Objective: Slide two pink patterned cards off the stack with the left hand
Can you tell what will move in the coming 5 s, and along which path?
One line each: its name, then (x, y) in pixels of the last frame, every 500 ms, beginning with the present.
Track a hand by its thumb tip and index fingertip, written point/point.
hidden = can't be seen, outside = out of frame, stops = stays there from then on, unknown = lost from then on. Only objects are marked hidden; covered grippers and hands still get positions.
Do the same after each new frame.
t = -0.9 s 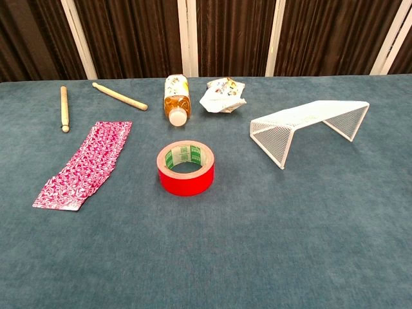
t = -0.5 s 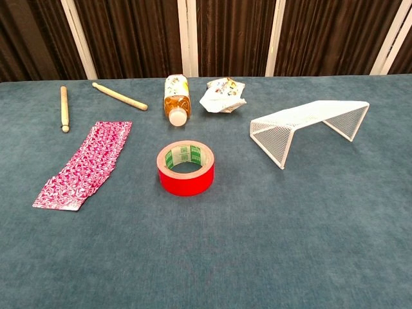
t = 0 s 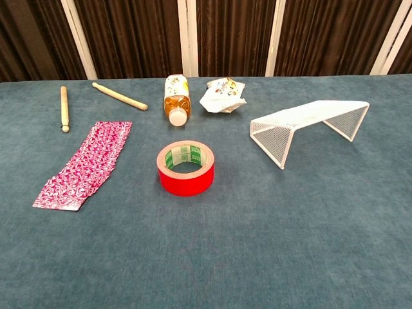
pink patterned card: (63, 194) (63, 194) (63, 194) (63, 194) (63, 194) (62, 196) (50, 206) (36, 219) (28, 230) stops
left robot hand with orange fingertip: outside outside (0, 158)/(2, 131) (0, 200)/(39, 178) (19, 208)/(61, 191) (23, 214)/(63, 198) (9, 227)/(51, 208) (2, 240)/(38, 221) (0, 249)/(28, 230) (0, 226)/(32, 205) (10, 209)/(55, 188)

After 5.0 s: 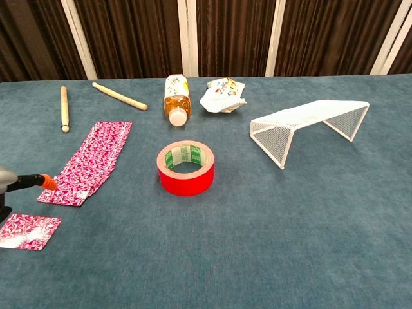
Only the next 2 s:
pink patterned card: (66, 191) (66, 191) (44, 191) (22, 191) (10, 191)
left robot hand with orange fingertip: (10, 209)/(55, 188) (29, 210)/(69, 192) (11, 211)/(48, 192) (0, 211)/(35, 192) outside

